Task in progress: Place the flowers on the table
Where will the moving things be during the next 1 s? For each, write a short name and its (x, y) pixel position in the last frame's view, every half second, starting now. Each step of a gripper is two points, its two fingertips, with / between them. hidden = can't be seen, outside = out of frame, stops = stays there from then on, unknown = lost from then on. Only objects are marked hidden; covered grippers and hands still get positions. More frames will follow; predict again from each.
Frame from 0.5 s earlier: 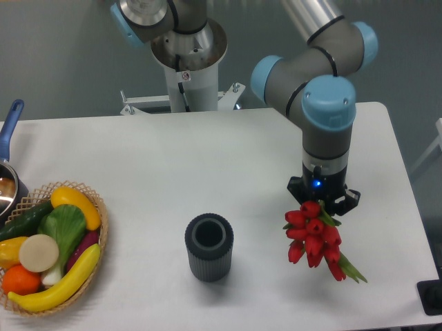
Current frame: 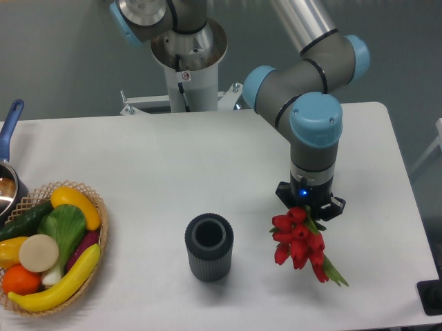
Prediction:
red tulip bouquet: (303, 243) (290, 241) (271, 250)
gripper: (307, 220)/(307, 220) (306, 222)/(286, 215) (319, 226)/(281, 213)

